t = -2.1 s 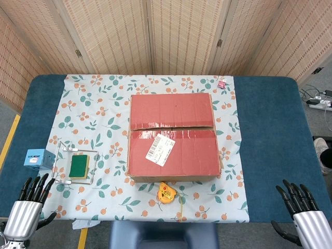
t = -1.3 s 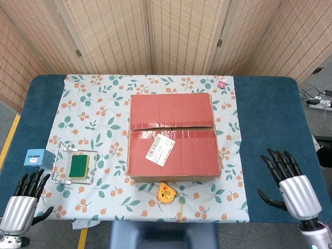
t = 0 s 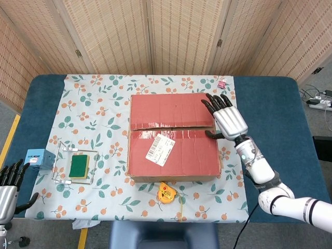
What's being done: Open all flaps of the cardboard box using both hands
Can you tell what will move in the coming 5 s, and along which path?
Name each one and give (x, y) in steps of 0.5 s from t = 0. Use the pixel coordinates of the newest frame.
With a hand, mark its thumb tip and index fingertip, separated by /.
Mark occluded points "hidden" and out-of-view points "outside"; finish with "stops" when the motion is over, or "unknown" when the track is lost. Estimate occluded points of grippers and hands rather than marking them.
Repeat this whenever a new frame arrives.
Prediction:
cardboard box with red flaps: (174, 138) (174, 138) (173, 135) (172, 128) (172, 127) (173, 135) stops
left hand: (38, 193)/(29, 163) (30, 192)/(19, 162) (25, 192)/(12, 162) (21, 191)/(6, 161) (21, 190)/(6, 161) (24, 189)/(11, 160) (26, 188)/(15, 158) (25, 189)/(14, 159) (25, 189)/(14, 159) (26, 189)/(15, 159) (28, 189)/(17, 159)
right hand: (205, 132)/(201, 100) (199, 128)/(195, 99) (196, 105)/(196, 72) (200, 73)/(207, 40) (204, 73)/(211, 40) (198, 101)/(200, 72) (207, 117)/(207, 95) (207, 120)/(202, 101) (203, 126)/(197, 107) (205, 135)/(195, 114) (214, 167)/(203, 142)

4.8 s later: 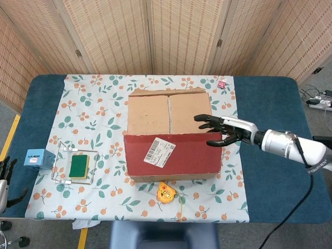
cardboard box with red flaps: (173, 136) (173, 137) (173, 145) (173, 145) (173, 145) (173, 145) (173, 145) (173, 145) (174, 145) (175, 145) (177, 145)
left hand: (27, 189)/(17, 159) (29, 189)/(19, 160) (29, 189)/(18, 160) (26, 189)/(15, 160) (23, 189)/(10, 160) (19, 190)/(5, 161) (15, 189)/(1, 162) (14, 189)/(0, 161) (16, 189)/(2, 161) (22, 188)/(10, 159) (24, 188)/(12, 159)
right hand: (206, 143)/(194, 118) (225, 202)/(216, 177) (231, 218)/(225, 188) (199, 163)/(197, 146) (182, 163)/(186, 147) (169, 160)/(177, 147) (161, 156)/(170, 145) (163, 157)/(171, 145) (175, 153)/(183, 138) (202, 151)/(214, 136) (245, 167)/(258, 151)

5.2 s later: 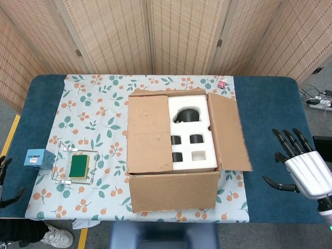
left hand: (23, 188)/(11, 159) (39, 175)/(33, 147) (86, 154)/(94, 130) (121, 146)/(132, 131) (147, 142)/(156, 139) (158, 138)/(166, 137) (164, 134)/(171, 132) (169, 135)/(173, 136) (167, 139)/(171, 137) (168, 140)/(171, 138) (160, 133)/(165, 130)
right hand: (264, 177)/(276, 160) (276, 178)/(286, 156) (304, 175)/(320, 152) outside outside outside outside outside outside outside outside

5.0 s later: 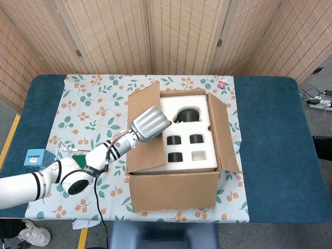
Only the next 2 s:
cardboard box with red flaps: (177, 145) (175, 144) (170, 143) (163, 143) (163, 143)
left hand: (160, 133)/(165, 130) (143, 119)/(146, 116) (123, 110)/(127, 106) (103, 108)/(108, 96) (79, 109)/(86, 92)

